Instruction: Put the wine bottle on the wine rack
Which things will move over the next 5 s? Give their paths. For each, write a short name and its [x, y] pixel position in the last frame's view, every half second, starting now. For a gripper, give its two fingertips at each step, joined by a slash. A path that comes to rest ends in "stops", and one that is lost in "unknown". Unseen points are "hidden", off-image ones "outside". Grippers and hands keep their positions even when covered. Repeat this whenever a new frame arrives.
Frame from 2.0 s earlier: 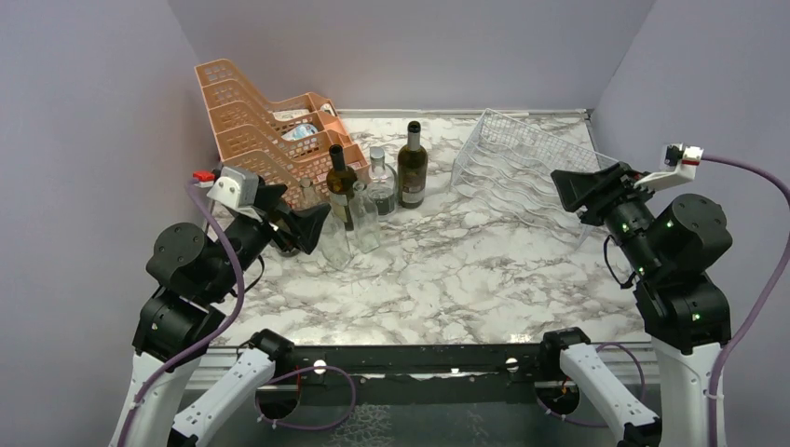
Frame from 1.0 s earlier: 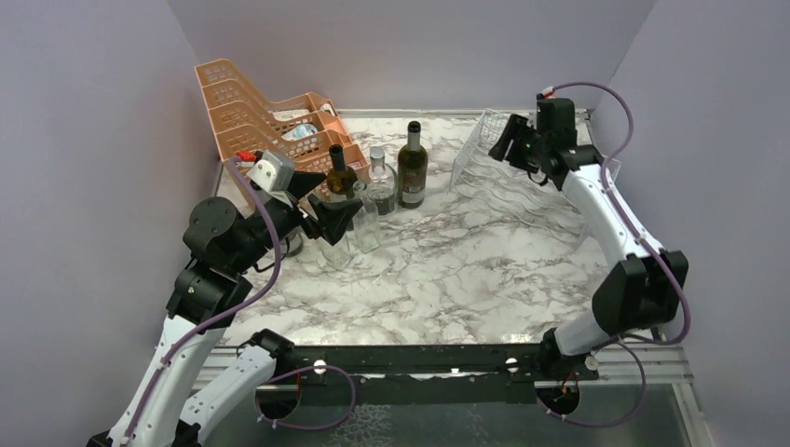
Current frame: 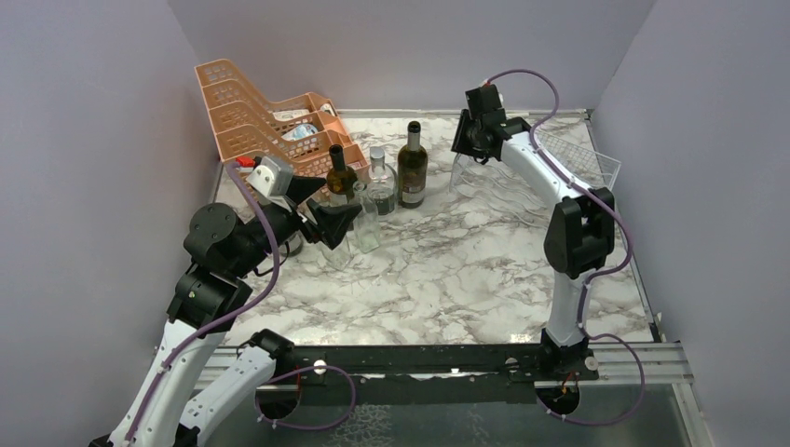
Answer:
white wire wine rack: [535, 172] [532, 167] [522, 156] stops
dark green wine bottle with brown label: [412, 169] [412, 169] [412, 169] [412, 169] [412, 169] [418, 176] [428, 188] [441, 201] [454, 236] stops
robot's left gripper: [328, 178]/[361, 203] [327, 178]/[361, 203] [327, 178]/[360, 203] [322, 179]/[357, 202] [317, 178]/[354, 197] [317, 180]/[353, 199] [313, 178]/[351, 195] [347, 181]/[374, 212] [410, 206]/[427, 236] [435, 211]/[453, 247] [453, 220]/[463, 253]
robot's right gripper: [453, 150]/[463, 152] [454, 152]/[457, 153] [441, 153]/[448, 154] [434, 142]/[456, 144] [409, 141]/[436, 135] [403, 137]/[421, 133] [411, 136]/[421, 133] [448, 164]/[458, 161] [469, 200]/[479, 198] [480, 195]/[489, 192] [478, 195]/[488, 193]

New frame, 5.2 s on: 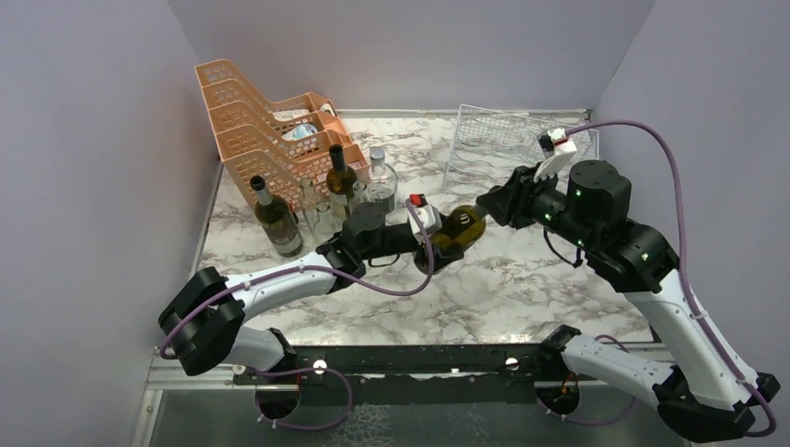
dark green wine bottle with brown label: [454, 235] [460, 213] [465, 201] [464, 201] [460, 202] [462, 201] [480, 193] [485, 207] [481, 218] [478, 226] [474, 222]
robot's left gripper: [454, 221]/[464, 253] [458, 203]/[464, 238] [470, 178]/[468, 208] [476, 191]/[463, 214] [475, 191]/[461, 213] [474, 190]/[460, 212] [475, 176]/[465, 208] [422, 140]/[456, 174] [386, 195]/[421, 217] [379, 197]/[413, 220] [386, 202]/[418, 229]
robot's right gripper: [479, 197]/[489, 195] [496, 209]/[523, 203] [501, 221]/[530, 213] [476, 247]/[501, 239] [476, 256]/[492, 251] [475, 255]/[485, 252] [494, 239]/[505, 238] [485, 257]/[495, 256] [476, 273]/[486, 274] [474, 271]/[484, 272] [465, 261]/[475, 262]

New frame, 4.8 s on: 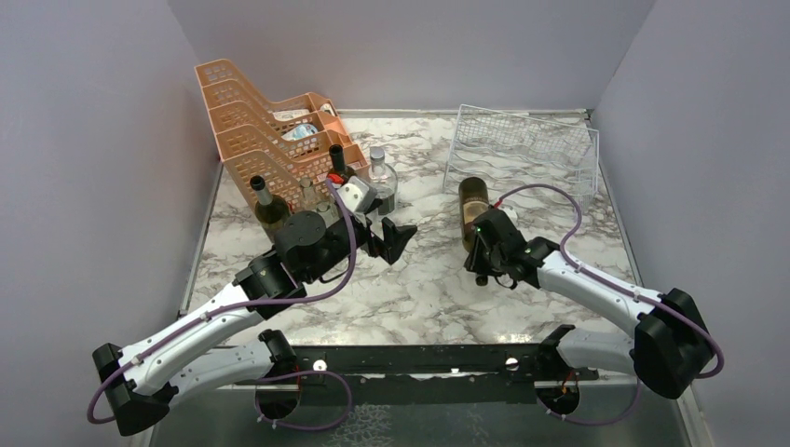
dark green wine bottle with brown label: [475, 223] [470, 218] [462, 201] [466, 184] [463, 172] [463, 167] stops
robot's left gripper: [384, 201]/[416, 226] [387, 203]/[418, 230] [387, 198]/[418, 225] [401, 189]/[433, 215] [404, 187]/[436, 213] [404, 187]/[436, 213] [403, 188]/[436, 213] [382, 180]/[418, 204] [343, 156]/[386, 180] [320, 152]/[366, 174] [316, 153]/[362, 175]
robot's right gripper: [468, 263]/[478, 265] [461, 258]/[471, 260] [453, 241]/[462, 243] [449, 217]/[459, 220] [446, 206]/[455, 210] [446, 198]/[457, 203] [438, 191]/[460, 200] [442, 192]/[466, 197] [410, 201]/[429, 194] [371, 205]/[390, 191] [352, 202]/[369, 190]

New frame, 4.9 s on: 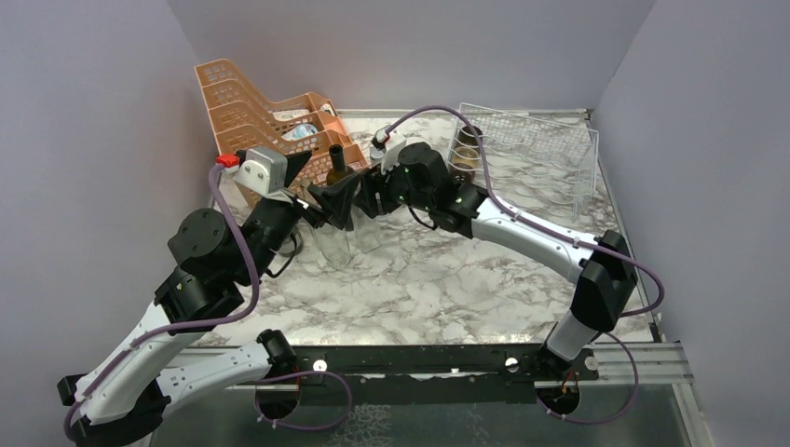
slim clear glass bottle: [364, 220] [364, 220] [366, 220] [390, 229] [429, 245] [438, 253] [438, 254] [444, 246] [453, 226] stops
robot's left gripper: [314, 151]/[360, 173] [315, 154]/[361, 175] [307, 154]/[354, 174] [307, 163]/[353, 181] [379, 211]/[410, 239] [421, 241]/[439, 274] [437, 250]/[444, 274] [436, 230]/[441, 255] [445, 204]/[444, 224] stops
robot's right gripper: [353, 202]/[371, 190] [348, 200]/[360, 190] [349, 195]/[357, 187] [378, 199]/[387, 192] [433, 213]/[444, 208] [451, 217]/[461, 213] [451, 225]/[460, 219] [461, 228]/[485, 216] [461, 245]/[489, 233] [453, 252]/[478, 243] [453, 255]/[476, 247]

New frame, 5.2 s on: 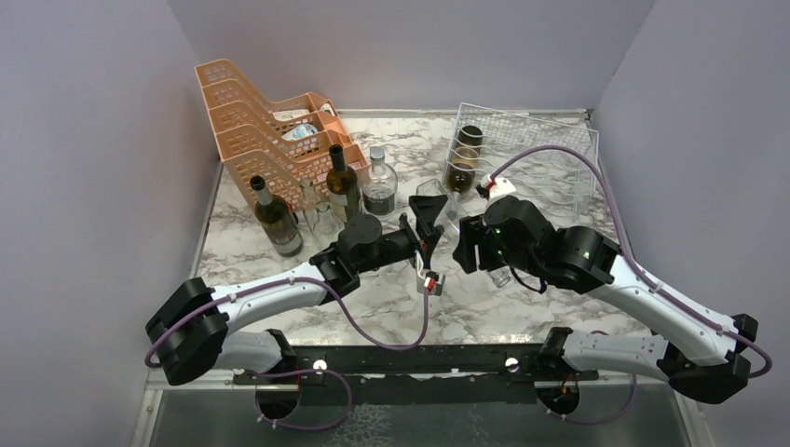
slim clear glass bottle: [458, 226] [475, 216] [489, 214] [502, 228] [504, 222] [500, 212] [501, 199] [500, 189] [499, 181] [497, 176] [496, 174]
robot's left gripper: [449, 199]/[445, 227] [433, 188]/[444, 228] [404, 186]/[433, 221] [402, 188]/[432, 221] [399, 184]/[430, 217] [399, 184]/[431, 217] [395, 174]/[432, 198] [395, 182]/[431, 205] stops
robot's right gripper: [457, 252]/[480, 245] [475, 234]/[501, 232] [480, 235]/[505, 235] [493, 246]/[515, 251] [491, 238]/[511, 245] [487, 227]/[507, 234] [488, 215]/[507, 222] [483, 208]/[502, 214] [481, 197]/[500, 204] [483, 188]/[501, 195] [482, 186]/[504, 194]

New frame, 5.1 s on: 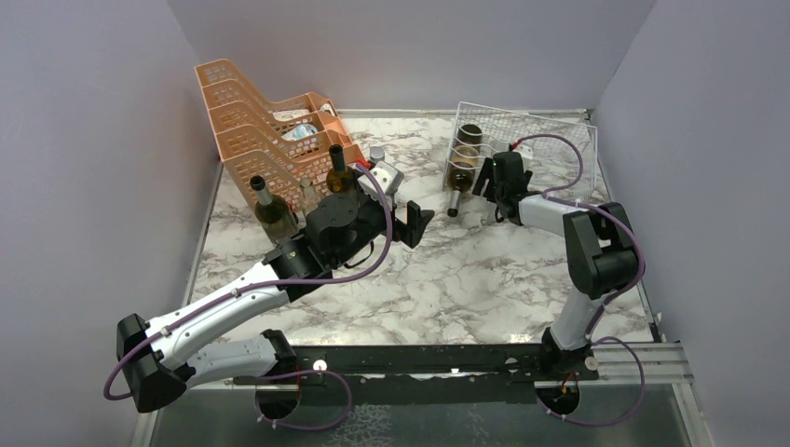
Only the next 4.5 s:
robot's left gripper: [398, 187]/[433, 211] [398, 188]/[433, 211] [398, 188]/[432, 211] [397, 188]/[432, 211] [397, 188]/[432, 211] [393, 183]/[430, 204] [374, 174]/[414, 194] [304, 149]/[353, 167] [273, 150]/[324, 162] [263, 152]/[314, 160]
robot's right gripper: [481, 185]/[506, 193] [487, 181]/[514, 190] [486, 216]/[506, 221] [489, 216]/[498, 218] [486, 207]/[496, 210] [483, 199]/[509, 207] [472, 192]/[496, 194] [389, 225]/[410, 215] [331, 227]/[353, 211] [316, 220]/[332, 207]

